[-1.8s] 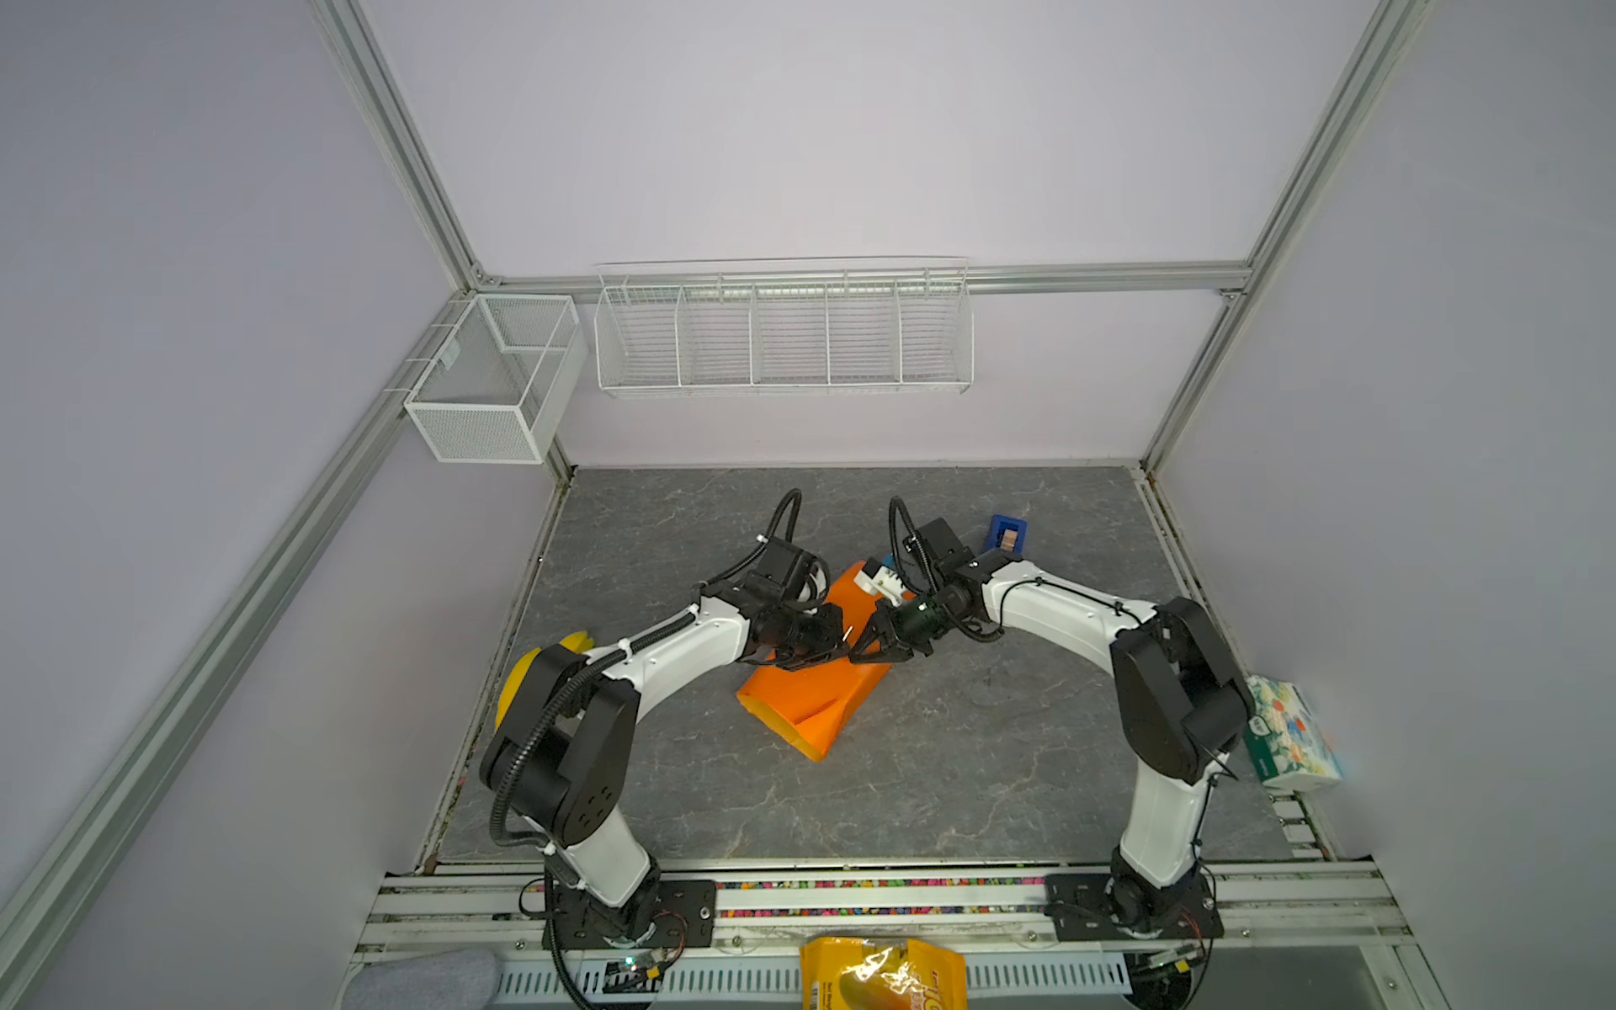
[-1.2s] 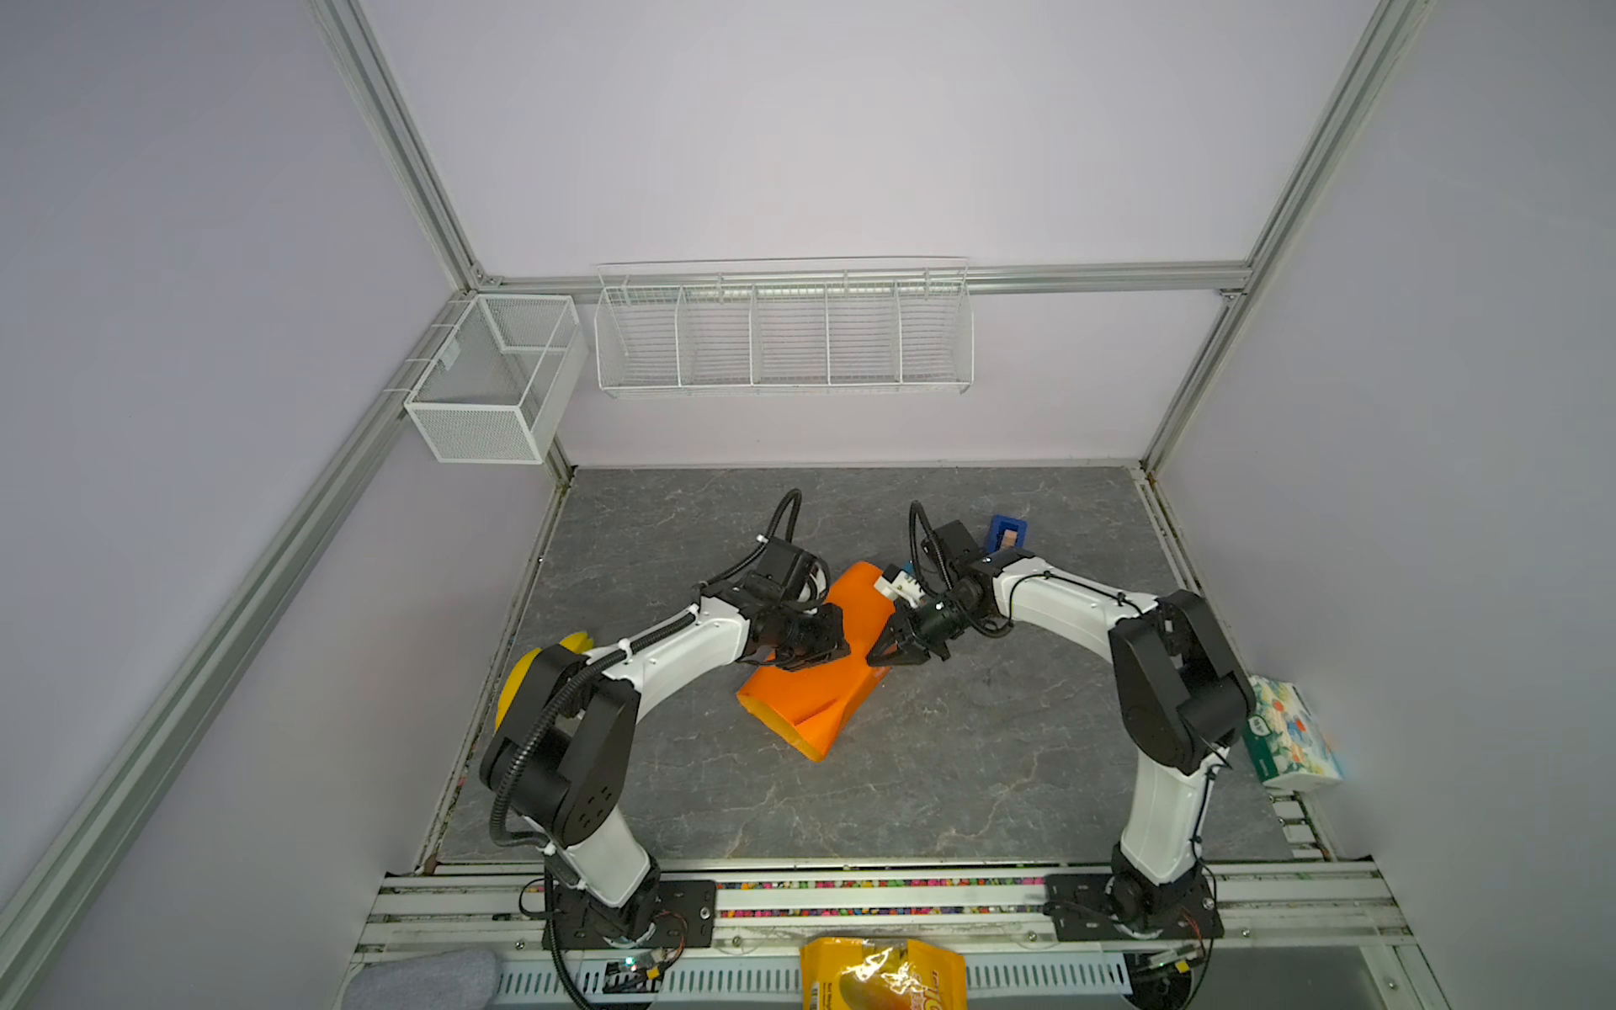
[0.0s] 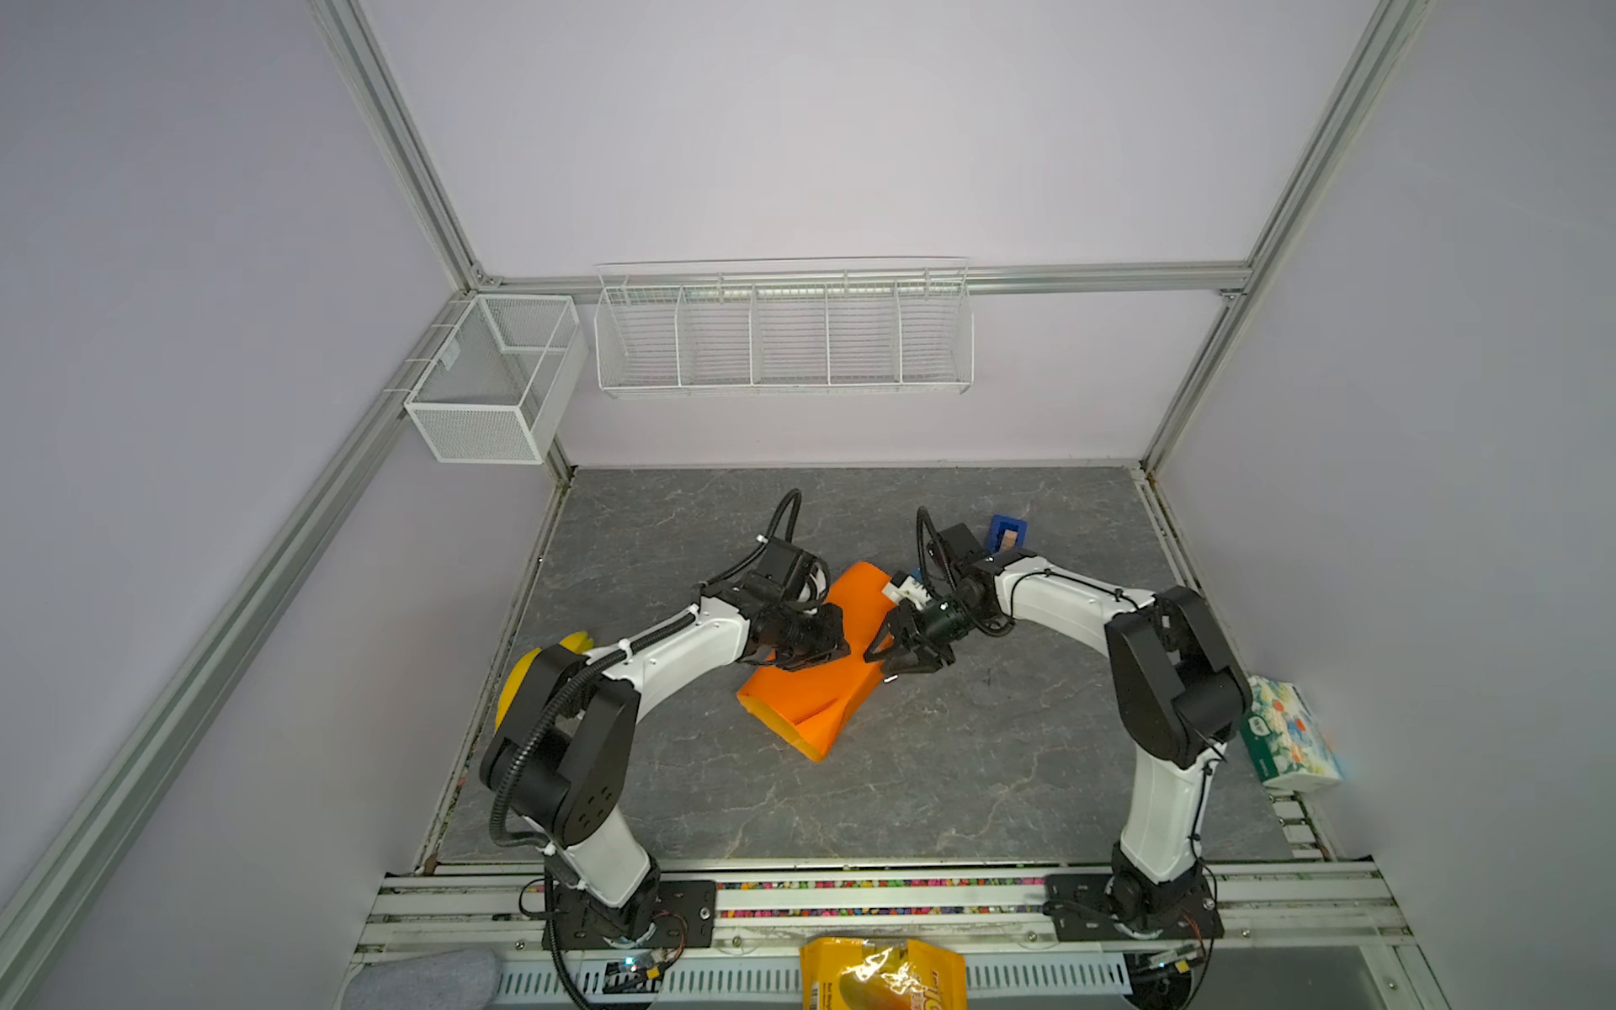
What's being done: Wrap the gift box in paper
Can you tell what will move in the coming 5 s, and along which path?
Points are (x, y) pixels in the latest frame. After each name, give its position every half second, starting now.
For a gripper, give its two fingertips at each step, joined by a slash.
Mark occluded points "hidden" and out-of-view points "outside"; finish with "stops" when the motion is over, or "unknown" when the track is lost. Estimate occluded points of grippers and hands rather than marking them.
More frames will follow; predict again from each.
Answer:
robot's right gripper: (865, 660)/(883, 671) (865, 658)/(889, 675) (882, 650)/(909, 663) (879, 648)/(881, 649) (869, 651)/(871, 652) (862, 633)/(863, 633) (879, 641)/(881, 642) (884, 650)/(886, 651) stops

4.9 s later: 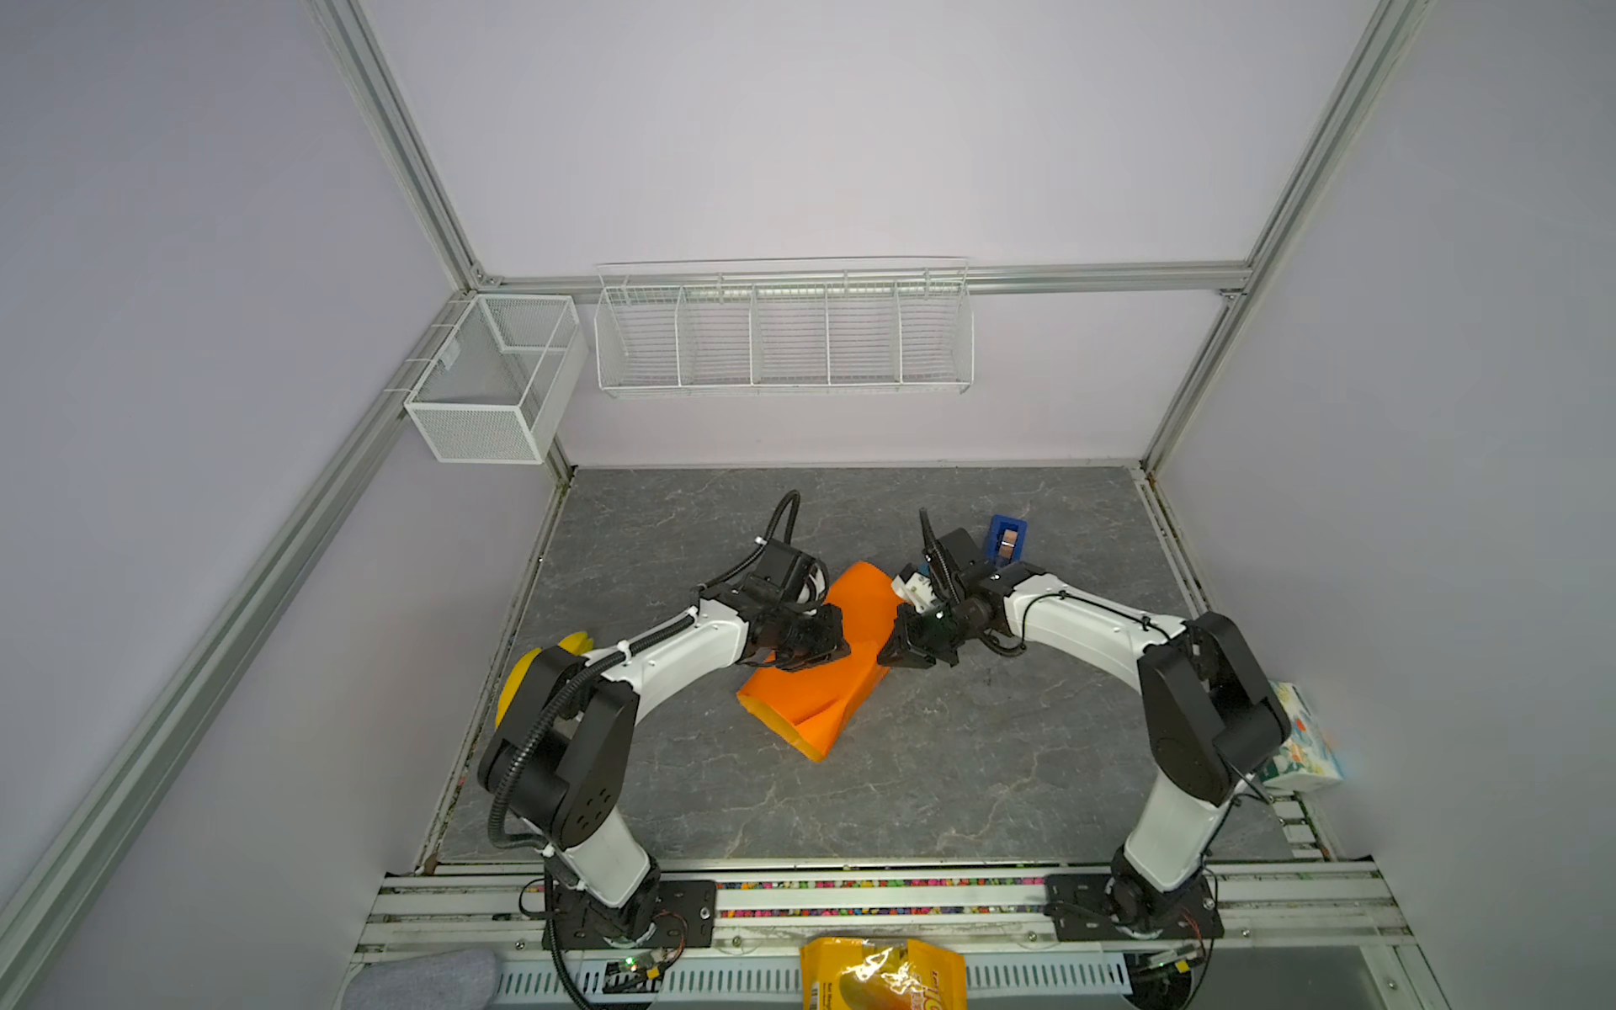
robot's left gripper: (846, 653)/(848, 652) (846, 653)/(848, 652) (846, 653)/(848, 652) (846, 653)/(848, 652) (846, 653)/(848, 652) (846, 652)/(848, 652) (848, 653)/(850, 652) (814, 616)/(839, 610) (791, 623)/(819, 617) (796, 636)/(822, 628) (796, 644)/(823, 635)
robot's right gripper: (878, 661)/(880, 662) (878, 662)/(880, 663) (878, 670)/(880, 671) (872, 687)/(873, 687) (874, 658)/(893, 670) (864, 654)/(878, 669) (869, 662)/(873, 666) (873, 657)/(893, 673) (854, 647)/(881, 669) (857, 630)/(883, 650) (872, 633)/(899, 649)

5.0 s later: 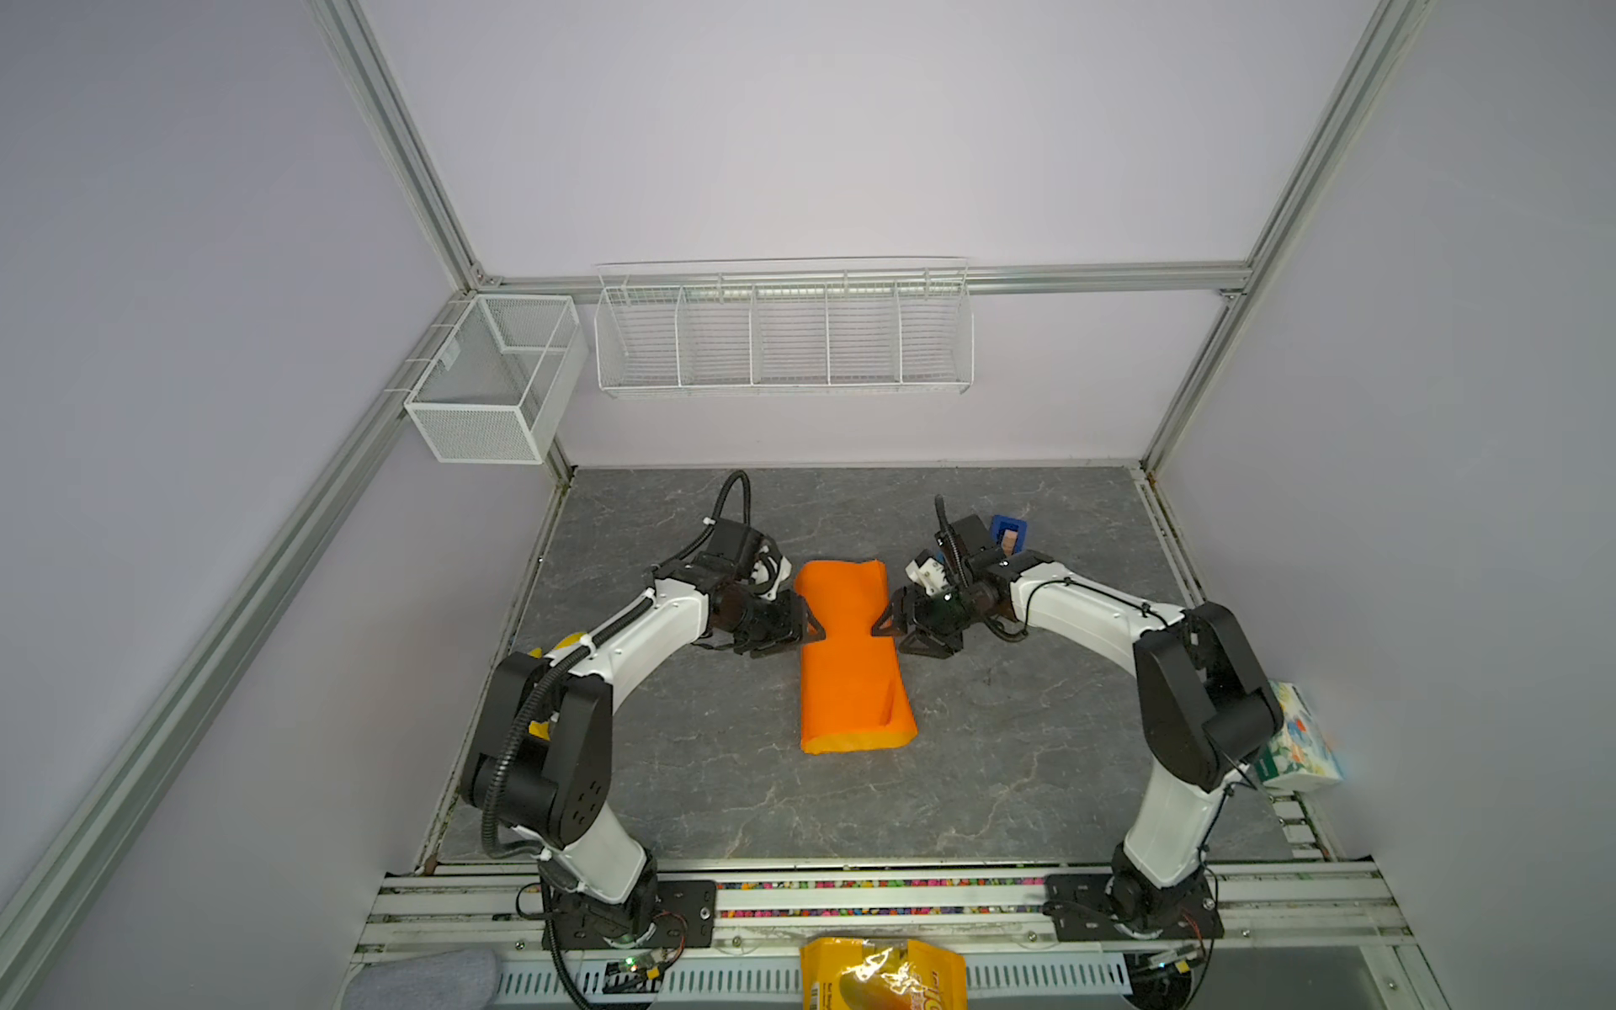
gift box in orange wrapping paper: (851, 654) (861, 641) (871, 629) (871, 629) (871, 628) (869, 625) (869, 621) (869, 617) (869, 614) stops
robot's left gripper: (797, 644)/(823, 635) (810, 648)/(835, 640) (828, 624)/(851, 616) (811, 617)/(837, 613) (805, 663)/(844, 660) (810, 667)/(844, 664) (813, 668)/(842, 664) (815, 667)/(842, 664) (810, 653)/(836, 653) (813, 643)/(829, 644) (821, 639)/(822, 639)
robot's right gripper: (872, 633)/(899, 649) (873, 635)/(897, 647) (893, 612)/(917, 624) (905, 616)/(936, 628) (893, 654)/(938, 659) (900, 670)/(939, 674) (899, 673)/(933, 673) (894, 656)/(914, 654) stops

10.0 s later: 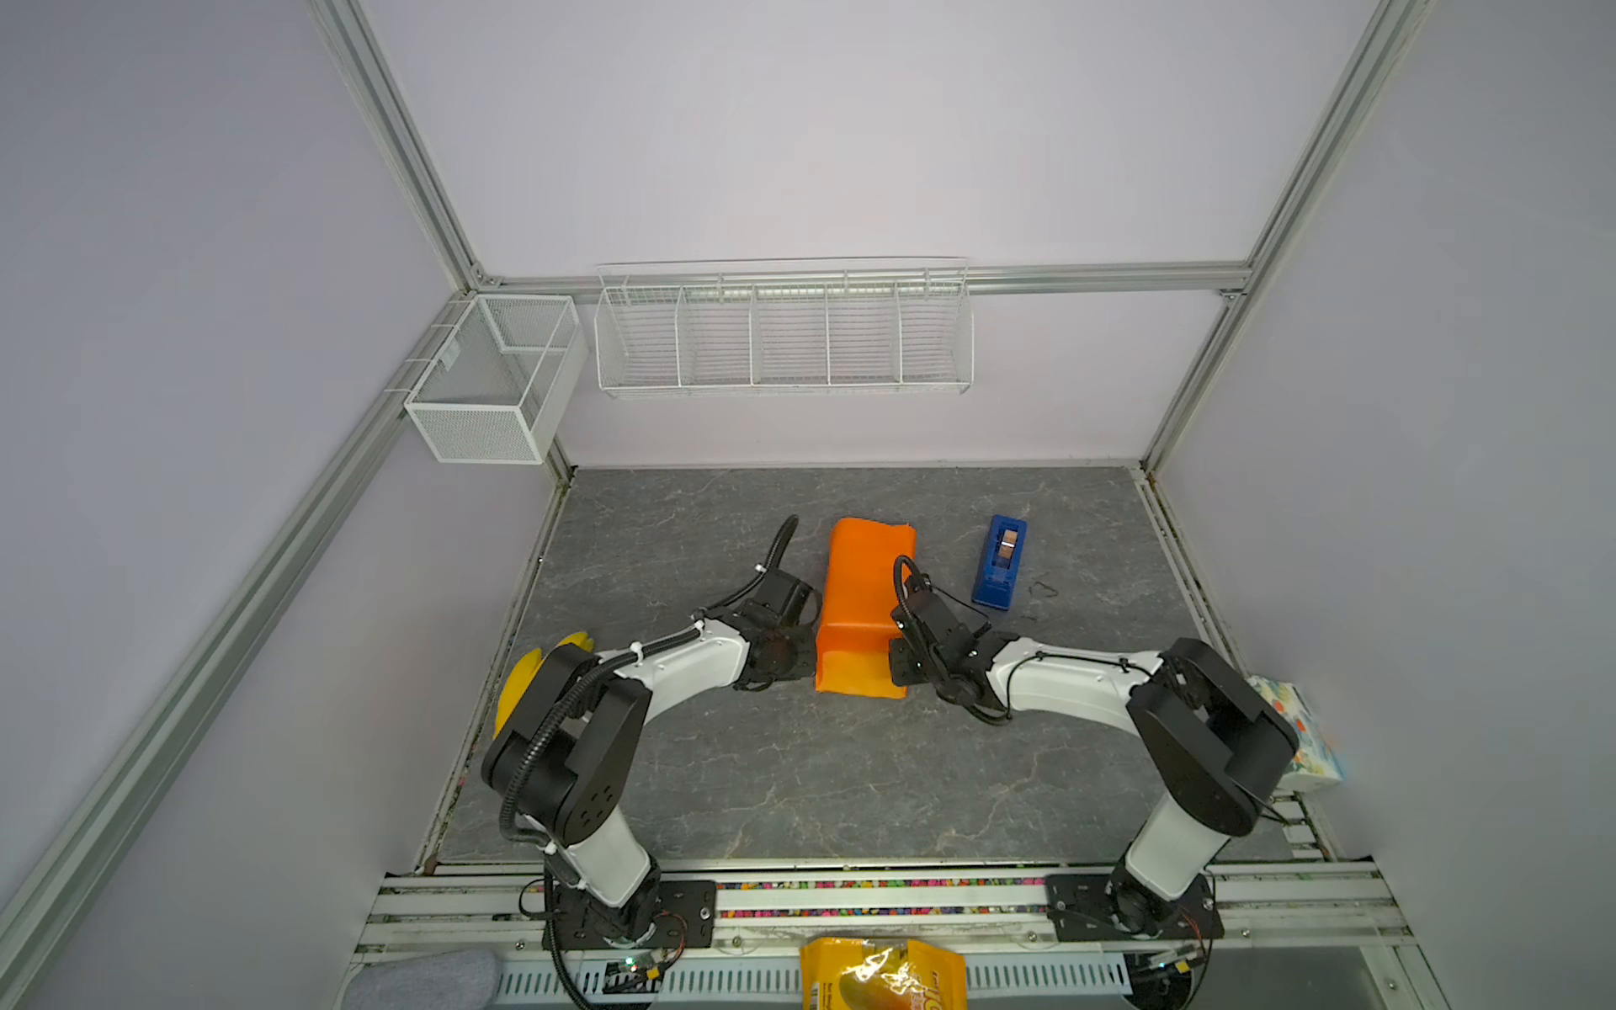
robot's left gripper: (797, 661)/(799, 661) (816, 659)/(817, 659) (838, 659)/(840, 658) (838, 662)/(839, 661) (816, 662)/(818, 661) (835, 657)/(836, 657) (847, 657)/(849, 656) stops

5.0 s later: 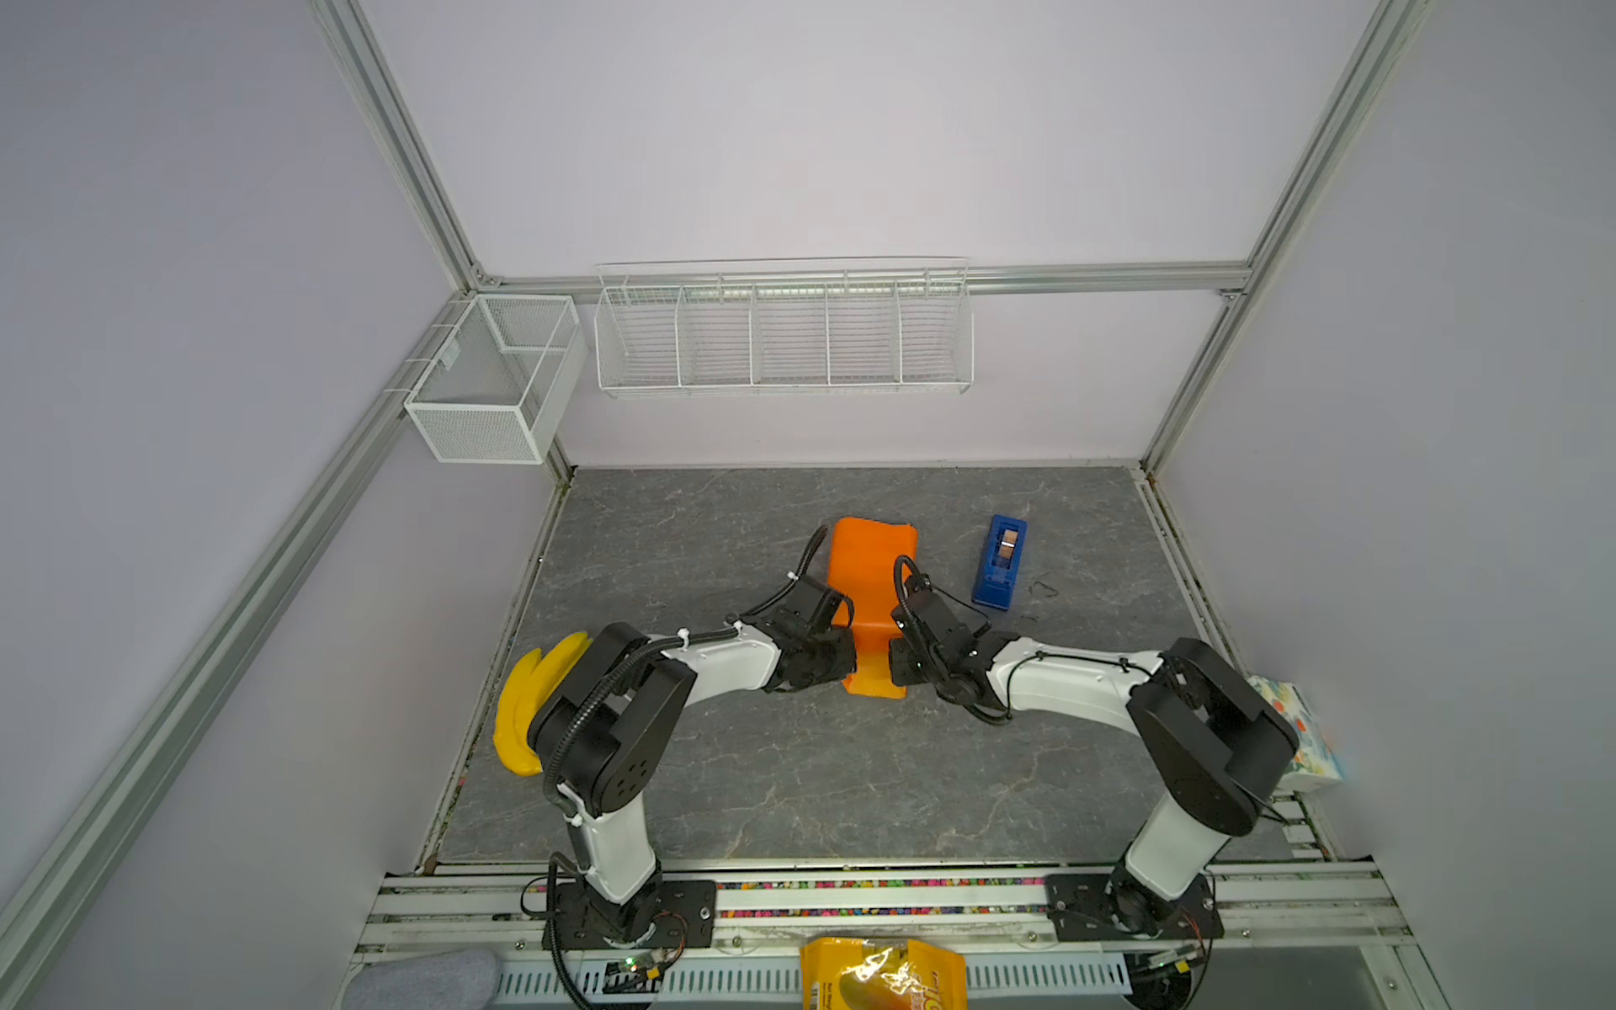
robot's right gripper: (903, 650)/(905, 649) (903, 642)/(912, 641) (927, 649)/(932, 649) (901, 661)/(903, 660) (884, 649)/(886, 649) (871, 652)/(873, 652) stops

